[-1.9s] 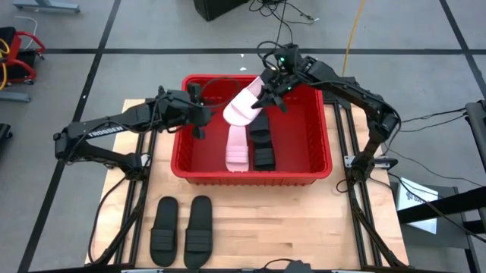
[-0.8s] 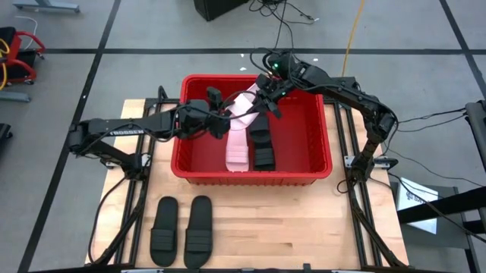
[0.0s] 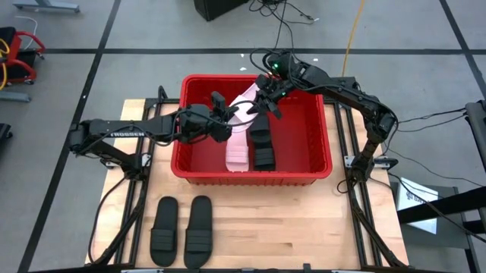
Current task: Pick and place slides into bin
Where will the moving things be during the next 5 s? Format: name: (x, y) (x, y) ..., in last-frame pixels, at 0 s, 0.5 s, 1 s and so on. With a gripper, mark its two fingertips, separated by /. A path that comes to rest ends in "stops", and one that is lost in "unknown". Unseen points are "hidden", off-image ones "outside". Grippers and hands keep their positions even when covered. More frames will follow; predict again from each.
pink slide: (244, 106) (243, 106) (240, 105) (236, 107) (230, 111) (234, 125) (236, 126) stops
robot's left gripper: (238, 109)/(238, 110) (237, 109)/(237, 110) (231, 106)/(231, 106) (226, 110)/(226, 110) (223, 114)/(223, 114) (229, 121)/(229, 121) (234, 123)/(234, 123) (233, 123)/(234, 126) (235, 124)/(236, 132) stops
robot's right gripper: (246, 111)/(246, 111) (247, 111)/(245, 109) (248, 102)/(248, 96) (254, 91)/(254, 85) (254, 92)/(254, 86) (254, 92)/(254, 86) (254, 92)/(254, 86) (254, 92)/(254, 86) (252, 95)/(252, 89) stops

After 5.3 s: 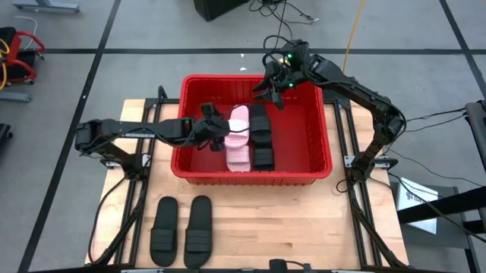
robot's left gripper: (224, 113)/(227, 126) (214, 111)/(218, 125) (205, 135)/(208, 151) (193, 175)/(193, 192) (193, 203)/(194, 219) (194, 219)/(194, 235) (200, 231)/(198, 248) (213, 252)/(212, 268) (218, 256)/(216, 271) (208, 251)/(207, 264) (208, 249)/(207, 259)
robot's right gripper: (253, 96)/(252, 89) (260, 102)/(258, 95) (257, 140)/(251, 132) (257, 193)/(249, 185) (255, 223)/(248, 215) (256, 237)/(250, 228) (254, 236)/(248, 225) (256, 240)/(250, 230) (259, 244)/(253, 234) (261, 248)/(255, 238) (261, 248)/(255, 238)

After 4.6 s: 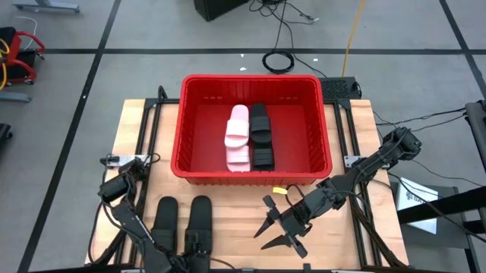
black slide: (199, 232) (199, 232) (197, 228) (194, 223) (194, 223) (193, 218) (193, 218) (193, 219) (192, 219) (197, 230) (206, 244)
robot's left gripper: (207, 251)/(206, 262) (208, 249)/(207, 259) (207, 241)/(206, 255) (204, 234)/(204, 247) (201, 228)/(201, 240) (198, 220)/(200, 232) (198, 219)/(200, 228) (199, 223)/(200, 226) (199, 227)/(200, 228) (204, 238)/(204, 238) (209, 251)/(209, 251)

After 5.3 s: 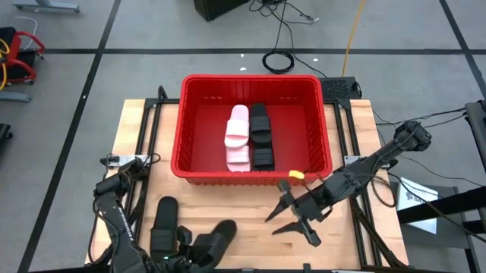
black slide: (210, 249) (210, 222) (204, 178) (196, 129) (198, 127) (199, 126) (203, 130) (208, 135) (211, 137) stops
robot's left gripper: (209, 250)/(209, 250) (206, 233)/(206, 233) (201, 170)/(201, 170) (204, 123)/(204, 123) (207, 122)/(207, 122) (205, 119)/(205, 119) (208, 125)/(208, 126) (210, 137)/(210, 137) (211, 137)/(211, 139) (211, 141)/(212, 148) (210, 135)/(212, 142)
robot's right gripper: (272, 235)/(266, 223) (279, 206)/(276, 194) (272, 176)/(271, 165) (268, 148)/(268, 137) (268, 138)/(268, 128) (266, 131)/(265, 121) (264, 123)/(264, 114) (266, 115)/(266, 105) stops

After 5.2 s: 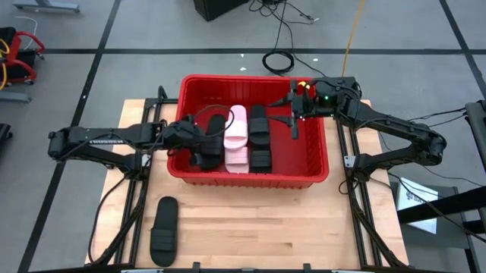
black slide: (213, 141) (213, 142) (213, 142) (211, 142) (210, 142) (209, 142) (209, 142) (203, 141) stops
robot's left gripper: (209, 135)/(211, 143) (219, 137)/(220, 145) (224, 141)/(224, 148) (207, 140)/(208, 146) (221, 136)/(222, 143) (221, 141)/(221, 148) (212, 142)/(213, 149) (202, 140)/(203, 146) (205, 130)/(207, 137) (202, 123)/(204, 130) (197, 140)/(197, 148)

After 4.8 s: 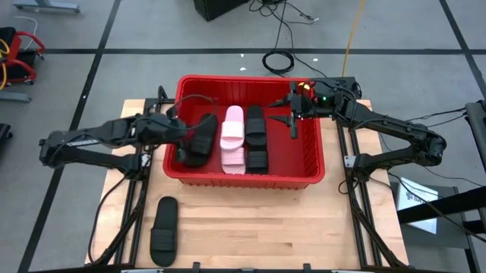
black slide: (164, 232) (164, 232) (164, 232) (164, 232) (164, 232) (164, 232) (164, 232) (174, 236) (183, 220) (187, 189) (190, 171)
robot's left gripper: (198, 129)/(200, 137) (194, 176)/(191, 184) (177, 209)/(174, 217) (169, 223)/(167, 231) (168, 229)/(167, 236) (169, 234)/(168, 240) (169, 236)/(168, 240) (173, 246)/(173, 246) (186, 244)/(186, 244) (188, 212)/(187, 212) (188, 169)/(188, 169)
robot's right gripper: (267, 114)/(267, 105) (267, 114)/(267, 105) (265, 121)/(265, 112) (264, 125)/(263, 116) stops

